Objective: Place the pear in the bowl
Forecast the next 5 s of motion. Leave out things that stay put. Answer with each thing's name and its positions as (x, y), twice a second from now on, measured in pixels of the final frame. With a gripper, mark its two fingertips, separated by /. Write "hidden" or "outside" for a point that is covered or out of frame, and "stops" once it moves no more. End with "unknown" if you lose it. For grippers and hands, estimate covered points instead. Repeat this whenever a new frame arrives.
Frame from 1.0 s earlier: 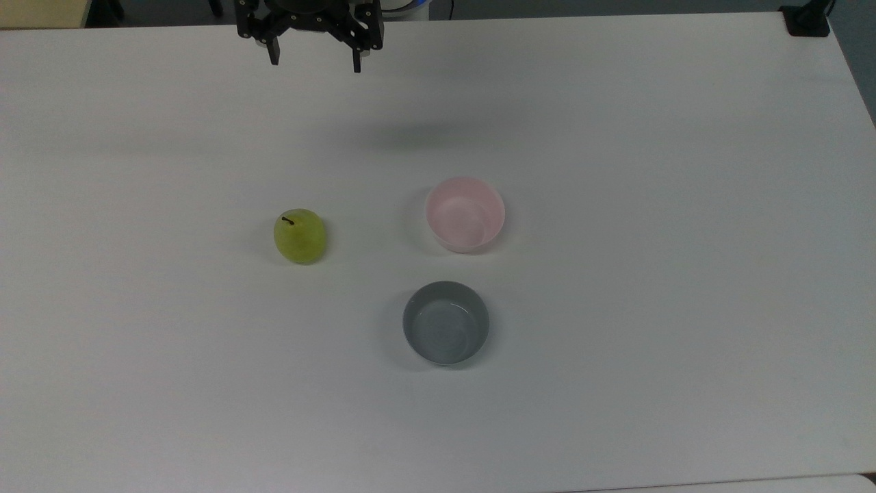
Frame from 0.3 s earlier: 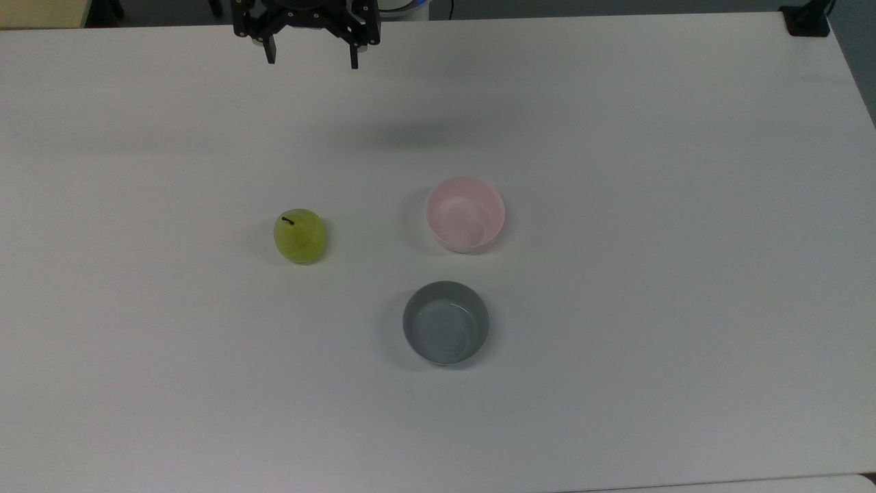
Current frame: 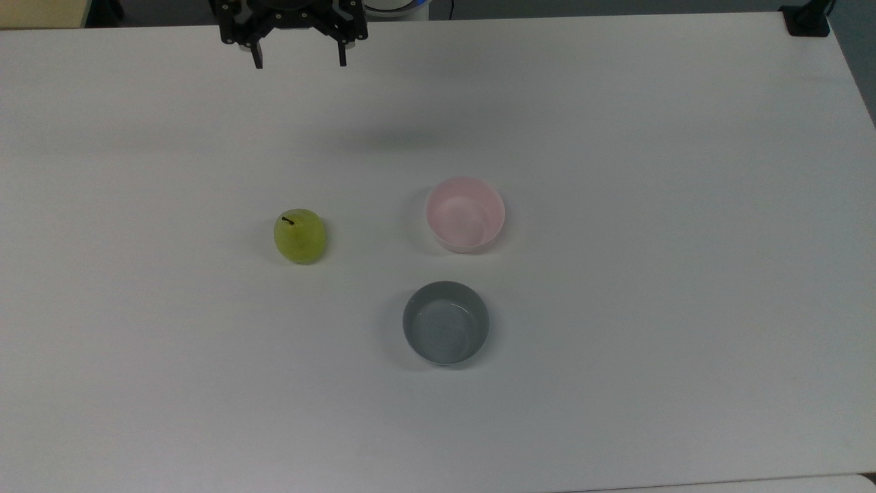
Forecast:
green pear: (300, 237) (300, 237) (300, 237) (300, 237) (297, 232) (281, 192) (312, 155) (429, 158) (470, 176) (471, 199) (466, 209)
gripper: (261, 60)/(342, 60) (230, 117)/(308, 118) (247, 190)/(315, 188) (254, 227)/(318, 224) (263, 232)/(311, 229) (244, 184)/(297, 185) (274, 156)/(331, 158) (411, 160)/(463, 159) (456, 169)/(504, 165) (448, 201)/(492, 198) (441, 205)/(484, 203)

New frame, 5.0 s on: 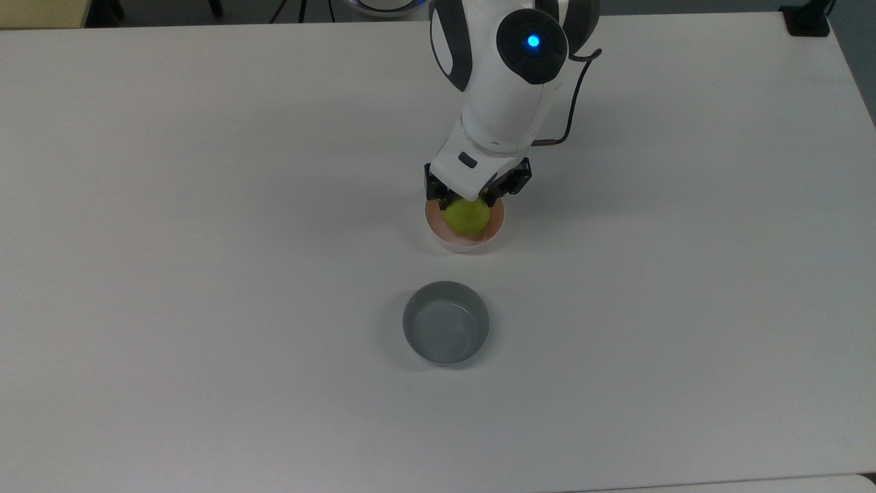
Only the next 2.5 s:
gripper: (441, 205)/(484, 203) (434, 205)/(486, 203) (428, 201)/(487, 201) (404, 149)/(471, 153) (334, 91)/(411, 95) (284, 77)/(363, 87)

